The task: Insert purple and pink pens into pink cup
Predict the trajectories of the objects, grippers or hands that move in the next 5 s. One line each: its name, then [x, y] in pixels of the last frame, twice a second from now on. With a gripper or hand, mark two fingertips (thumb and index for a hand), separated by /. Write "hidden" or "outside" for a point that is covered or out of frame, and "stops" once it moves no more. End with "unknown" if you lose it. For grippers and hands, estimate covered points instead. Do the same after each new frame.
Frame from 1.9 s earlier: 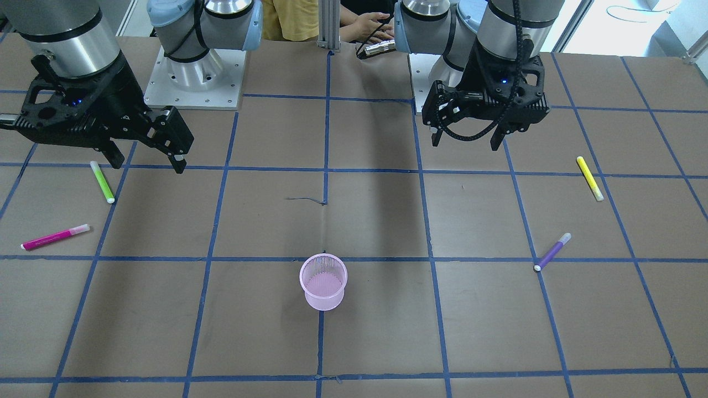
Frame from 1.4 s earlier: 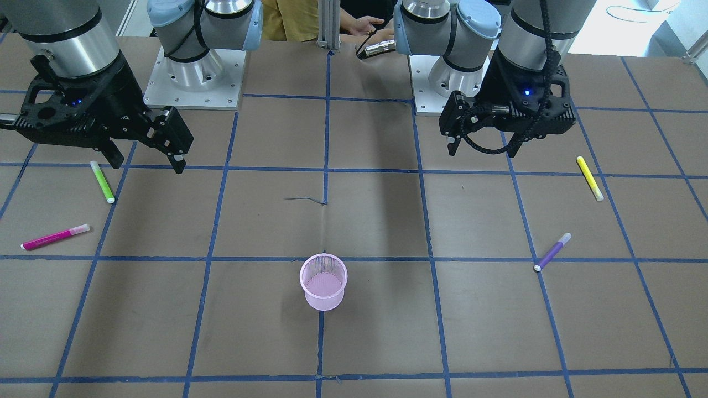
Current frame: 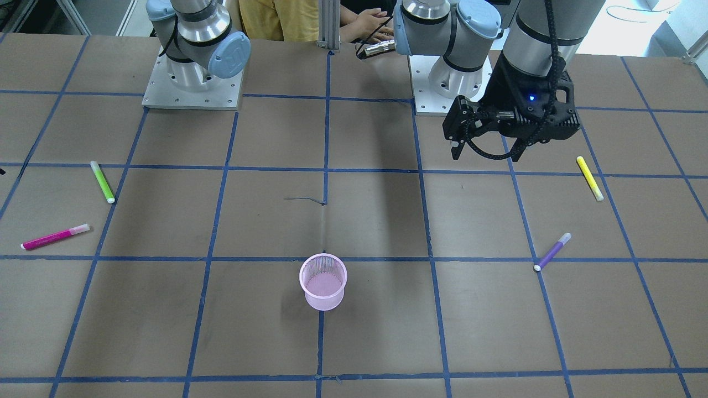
pink pen: [55, 237] [55, 237] [55, 237] [55, 237] [56, 238] [57, 239] [40, 235] [52, 229] [125, 231] [190, 244] [254, 257]
human hand: [386, 13]/[392, 28] [380, 24]/[383, 36] [377, 30]/[381, 40] [375, 36]/[380, 43] [375, 36]/[381, 43] [378, 33]/[384, 41] [377, 33]/[383, 42] [376, 35]/[381, 42] [375, 34]/[380, 42] [373, 30]/[382, 35] [372, 26]/[384, 29]
robot's left gripper: [509, 160]/[456, 158] [510, 158]/[456, 157] [530, 182]/[482, 173] [562, 235]/[519, 217] [548, 270]/[515, 243] [546, 275]/[515, 246] [549, 275]/[518, 246] [547, 277]/[518, 249] [553, 281]/[524, 253] [549, 276]/[531, 259] [544, 271]/[539, 265]
robot's right gripper: outside [8, 207]/outside [41, 227]/[34, 260] [48, 229]/[47, 260] [46, 228]/[45, 256] [48, 236]/[47, 250] [36, 235]/[35, 242] [14, 224]/[11, 232] [120, 219]/[116, 228] [224, 242]/[220, 250] [288, 255]/[286, 262]

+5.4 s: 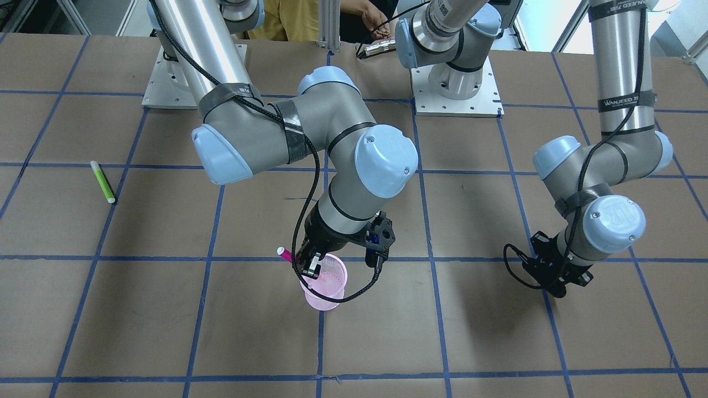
pink pen: [305, 268] [313, 273] [320, 277] stops
purple pen: hidden hidden [546, 242] [459, 237] [411, 263] [364, 291] [333, 294] [329, 291] [336, 290] [341, 290] [335, 289]
robot's left gripper: [549, 270]/[543, 265] [562, 269]/[555, 263] [543, 253]/[535, 248] [459, 250]/[450, 245] [389, 273]/[380, 270] [364, 308]/[354, 305] [335, 313]/[325, 309] [337, 310]/[327, 306] [354, 310]/[345, 307] [346, 306]/[338, 302] [339, 296]/[330, 292]
robot's right gripper: [300, 258]/[298, 266] [306, 256]/[301, 274] [267, 244]/[238, 287] [169, 199]/[113, 233] [175, 173]/[112, 179] [184, 168]/[123, 166] [186, 165]/[125, 162] [192, 168]/[133, 165] [199, 167]/[141, 166] stops

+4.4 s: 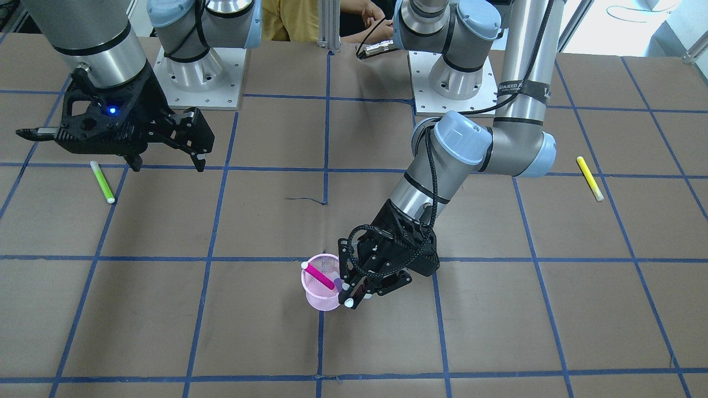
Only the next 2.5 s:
purple pen: [342, 290] [336, 289] [330, 289] stops
robot's left gripper: [349, 307]/[340, 303] [339, 296]/[330, 293] [350, 299]/[321, 285] [376, 294]/[330, 276] [468, 239]/[419, 229] [510, 158]/[456, 153]

